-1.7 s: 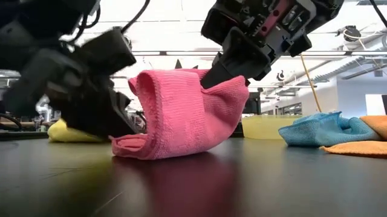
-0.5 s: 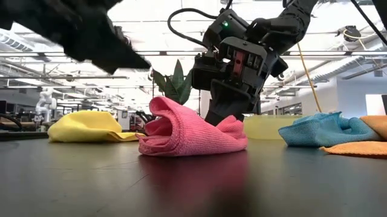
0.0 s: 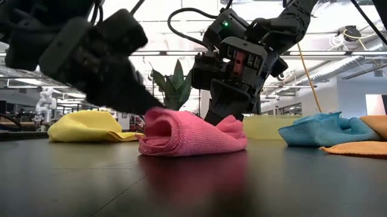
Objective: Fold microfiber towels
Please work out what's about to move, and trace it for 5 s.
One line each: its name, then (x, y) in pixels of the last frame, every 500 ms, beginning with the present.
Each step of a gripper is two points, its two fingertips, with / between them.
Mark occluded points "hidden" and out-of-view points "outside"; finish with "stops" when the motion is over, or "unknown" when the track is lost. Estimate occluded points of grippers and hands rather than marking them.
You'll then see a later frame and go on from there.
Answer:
pink microfiber towel: (189, 134) (192, 132) (193, 130) (193, 131) (192, 134) (195, 137) (199, 140) (200, 142) (199, 142) (200, 137) (200, 137)
left gripper: (162, 115)/(166, 112) (151, 131)/(155, 127) (144, 141)/(149, 136) (148, 129)/(154, 125) (165, 107)/(169, 103) (173, 113)/(177, 108) (171, 137)/(177, 131) (169, 143)/(175, 137) (167, 143)/(173, 138) (148, 105)/(152, 102) (183, 99)/(186, 96)
right gripper: (207, 125)/(214, 128) (201, 108)/(222, 111) (196, 88)/(224, 95) (194, 102)/(211, 110) (193, 119)/(203, 123) (195, 121)/(204, 126) (201, 126)/(208, 131) (208, 128)/(215, 133) (216, 130)/(223, 133) (223, 117)/(227, 121) (212, 97)/(215, 102)

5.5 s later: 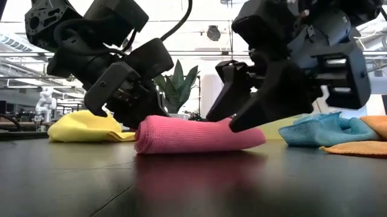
pink microfiber towel: (198, 135) (198, 136) (197, 134) (210, 110) (227, 81) (242, 63) (250, 87) (259, 110) (265, 125) (266, 125) (270, 127)
left gripper: (166, 130)/(172, 125) (166, 131)/(173, 126) (165, 130)/(171, 126) (159, 126)/(165, 121) (153, 121)/(157, 117) (148, 116)/(151, 112) (150, 113)/(153, 110) (152, 111)/(155, 107) stops
right gripper: (207, 119)/(231, 130) (202, 126)/(222, 145) (196, 120)/(210, 140) (209, 94)/(217, 109) (225, 64)/(228, 74) (240, 46)/(239, 51) (248, 75)/(249, 80) (255, 105)/(260, 108) (261, 122)/(268, 125) (262, 122)/(272, 125) (262, 112)/(267, 113)

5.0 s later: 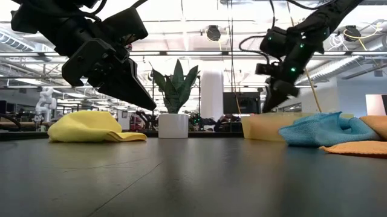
blue microfiber towel: (327, 131) (327, 131) (327, 131) (327, 131) (327, 131) (327, 131) (327, 131) (327, 131) (327, 131) (326, 131) (308, 121)
translucent yellow plastic bin: (297, 127) (296, 127) (295, 127) (292, 127) (288, 127) stops
left gripper: (153, 110)/(157, 106) (153, 110)/(157, 106) (153, 110)/(157, 106) (153, 110)/(157, 106) (153, 110)/(157, 106) (153, 110)/(157, 106) (153, 110)/(157, 106) (152, 109)/(156, 104) (151, 106)/(155, 102) (151, 102)/(155, 98) (157, 82)/(160, 77)
right gripper: (262, 112)/(267, 113) (261, 121)/(265, 123) (275, 118)/(279, 119) (283, 121)/(288, 122) (284, 124)/(289, 125) (270, 125)/(275, 126) (263, 119)/(267, 120) (288, 114)/(294, 115) (320, 109)/(329, 111) (331, 113)/(338, 115) (293, 89)/(296, 92)

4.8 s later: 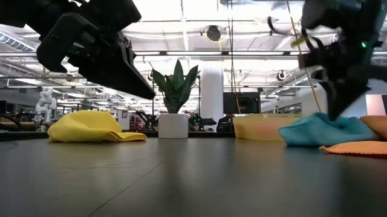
blue microfiber towel: (325, 131) (283, 106) (270, 115) (266, 126) (264, 126) (264, 128) (259, 122) (252, 113) (243, 102) (227, 85) (190, 55)
left gripper: (152, 99)/(155, 95) (164, 55)/(166, 50) (163, 68)/(170, 62) (179, 84)/(190, 74) (201, 106)/(204, 98) (217, 115)/(216, 108) (220, 88)/(218, 84) (208, 63)/(206, 59) (187, 38)/(185, 34) (170, 18)/(167, 14) outside
right gripper: (330, 119)/(334, 121) (236, 45)/(240, 49) (213, 64)/(217, 69) (212, 89)/(216, 94) (203, 84)/(206, 88) (228, 80)/(232, 84) (276, 111)/(290, 114) (293, 116)/(307, 118) (288, 103)/(298, 107) (284, 92)/(290, 98) outside

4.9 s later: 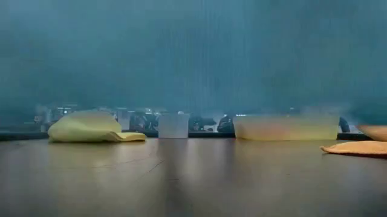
blue microfiber towel: (193, 51) (175, 69) (200, 64) (216, 72) (184, 71) (195, 69) (196, 82) (197, 117) (201, 126) (201, 129) (203, 134)
left gripper: outside outside outside outside outside (83, 10)/(88, 5) (41, 18)/(45, 11) (79, 50)/(83, 42) (121, 101)/(124, 98) (126, 108)/(129, 104) (135, 113)/(138, 110)
right gripper: outside outside outside outside outside (300, 1)/(305, 4) (338, 10)/(346, 16) (296, 68)/(301, 77) (252, 100)/(254, 105) (252, 107)/(255, 112) (256, 115)/(259, 119)

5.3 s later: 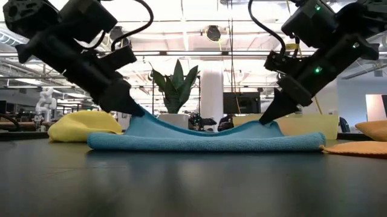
blue microfiber towel: (204, 138) (209, 140) (209, 140) (208, 140) (208, 140) (208, 140) (208, 141) (208, 141) (214, 141) (216, 143) (232, 145)
left gripper: (142, 116)/(145, 113) (142, 130)/(146, 127) (147, 128)/(153, 124) (149, 128)/(157, 124) (154, 124)/(159, 121) (151, 122)/(156, 119) (150, 124)/(154, 121) (154, 134)/(159, 130) (159, 119)/(164, 114) (152, 137)/(158, 133) (158, 126)/(161, 122)
right gripper: (259, 121)/(262, 124) (256, 127)/(259, 131) (250, 117)/(256, 119) (252, 121)/(256, 124) (244, 110)/(252, 113) (245, 110)/(253, 113) (251, 115)/(258, 118) (272, 132)/(277, 135) (265, 120)/(270, 125) (273, 132)/(282, 137) (254, 121)/(258, 125)

